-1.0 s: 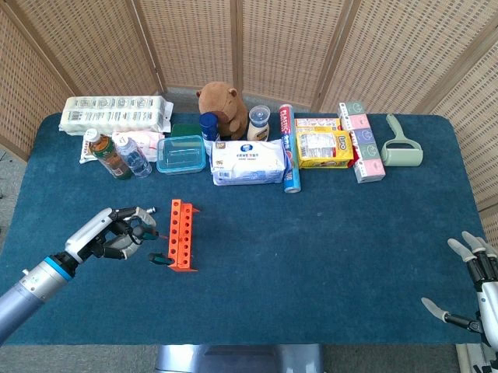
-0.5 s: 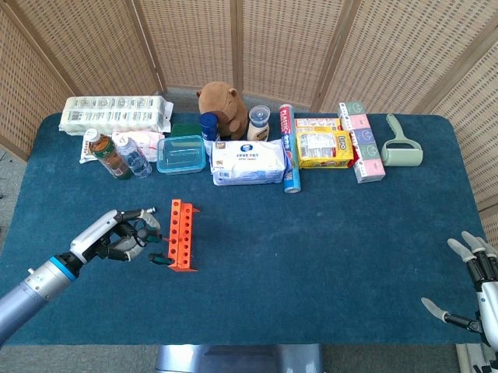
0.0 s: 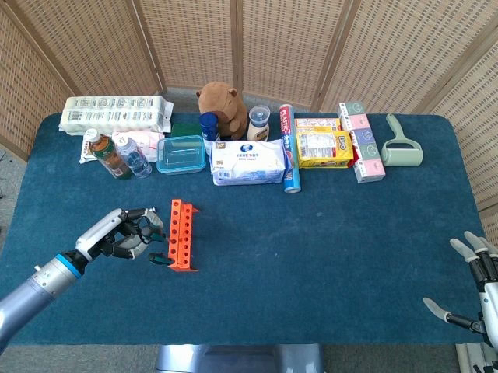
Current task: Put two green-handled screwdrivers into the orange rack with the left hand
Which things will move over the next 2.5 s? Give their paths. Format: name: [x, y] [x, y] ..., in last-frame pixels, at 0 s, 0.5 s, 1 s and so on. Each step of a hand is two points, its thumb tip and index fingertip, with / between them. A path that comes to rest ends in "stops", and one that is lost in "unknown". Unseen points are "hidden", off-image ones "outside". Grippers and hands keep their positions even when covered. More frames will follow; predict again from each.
green-handled screwdriver: [160, 238] [164, 238] [168, 238] [169, 238] [170, 238] [174, 239]
left robot hand: [161, 234]/[163, 227] [163, 233]/[166, 227] [165, 233]/[170, 228] [165, 234]/[169, 228] [165, 234]/[171, 224] [166, 235]/[175, 217]

